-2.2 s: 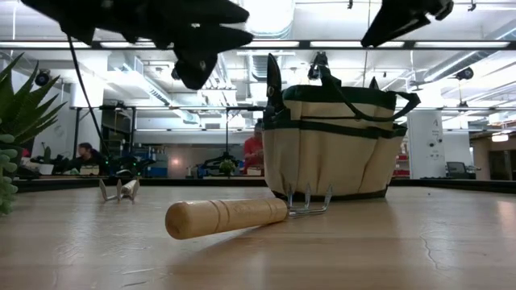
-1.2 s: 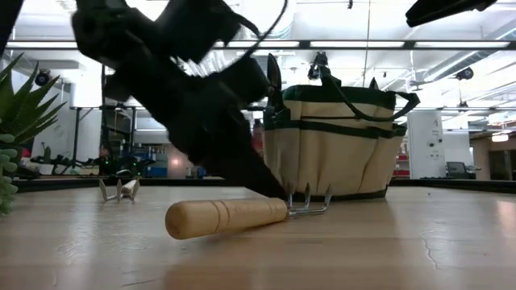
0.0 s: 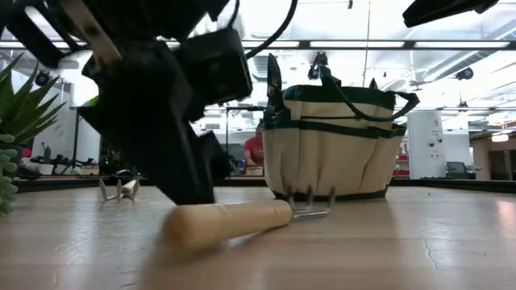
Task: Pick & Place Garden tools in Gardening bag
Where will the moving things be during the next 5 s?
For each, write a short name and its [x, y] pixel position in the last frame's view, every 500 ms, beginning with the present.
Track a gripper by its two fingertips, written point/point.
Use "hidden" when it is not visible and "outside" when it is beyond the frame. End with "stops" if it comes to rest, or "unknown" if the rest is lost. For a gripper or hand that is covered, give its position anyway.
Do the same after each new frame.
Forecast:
wooden-handled hand rake: [244, 221] [254, 223] [254, 223] [238, 218] [238, 218] [247, 209] [291, 165] [335, 120] [354, 90] [337, 81] [330, 92]
robot's left gripper: [216, 220]/[202, 205] [248, 211]/[243, 208] [268, 191]/[270, 194] [287, 177]/[288, 178] [297, 183]/[297, 184] [302, 193]/[303, 195] [320, 165]/[320, 165] [333, 89]/[333, 89] [328, 18]/[328, 18] [325, 15]/[325, 15] [325, 2]/[325, 2]

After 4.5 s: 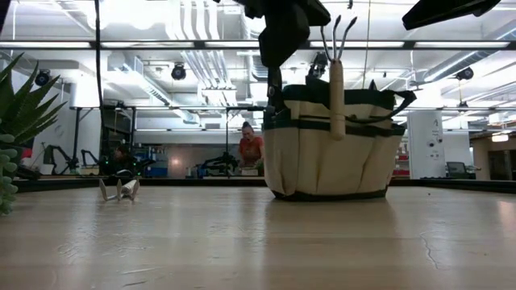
wooden-handled hand rake: [337, 81] [330, 92] [323, 104] [316, 115] [316, 126] [316, 116] [320, 106] [328, 114] [334, 120] stops
robot's left gripper: [325, 15]/[325, 15] [325, 2]/[325, 2] [332, 37]/[332, 37] [316, 56]/[316, 57] [313, 73]/[313, 76] [312, 67]/[312, 71] [291, 23]/[297, 43] [250, 19]/[260, 37] [229, 39]/[241, 51] [220, 95]/[223, 90] [141, 164]/[144, 165]

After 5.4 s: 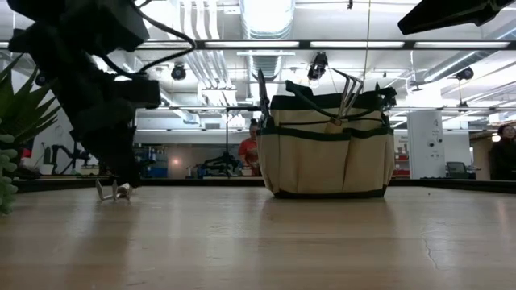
wooden-handled hand rake: [118, 190] [119, 189] [134, 180] [179, 139] [253, 56] [289, 45] [329, 34] [339, 45] [364, 51] [388, 56] [413, 62]
robot's left gripper: [136, 182]/[138, 184] [131, 190]/[131, 192] [147, 182]/[147, 182] [176, 83]/[176, 83] outside outside outside outside outside outside outside
robot's right gripper: [400, 28]/[402, 31] [400, 30]/[402, 33] [400, 30]/[402, 33] [399, 27]/[401, 31] outside/[375, 4] outside outside outside outside outside [396, 2]/[396, 3]

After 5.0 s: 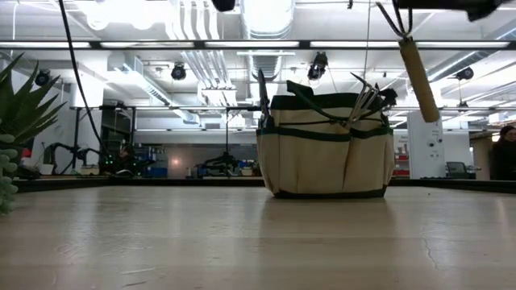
wooden-handled hand rake: [413, 62] [406, 91] [387, 82] [360, 72] [365, 98] [371, 118] [372, 121] [377, 122] stops
robot's left gripper: outside outside outside outside outside outside outside outside outside [274, 12]/[274, 11] [217, 34]/[217, 33]
robot's right gripper: [396, 2]/[396, 3] [399, 41]/[400, 42] [374, 30]/[374, 30] [350, 20]/[350, 20] [357, 50]/[357, 50] [368, 82]/[368, 84] [354, 74]/[356, 79] [349, 53]/[352, 58] [355, 64]/[358, 67] [376, 38]/[376, 38] [406, 35]/[406, 35]

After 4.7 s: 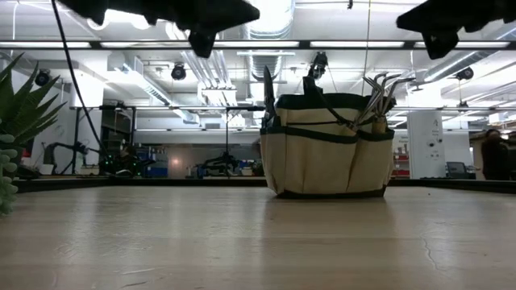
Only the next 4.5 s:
robot's left gripper: [262, 13]/[262, 13] [194, 44]/[194, 44] [161, 41]/[160, 40] [149, 54]/[148, 53] stops
robot's right gripper: [395, 24]/[395, 24] [411, 44]/[410, 44] [417, 43]/[417, 43] [422, 42]/[422, 42] [420, 61]/[420, 61] stops

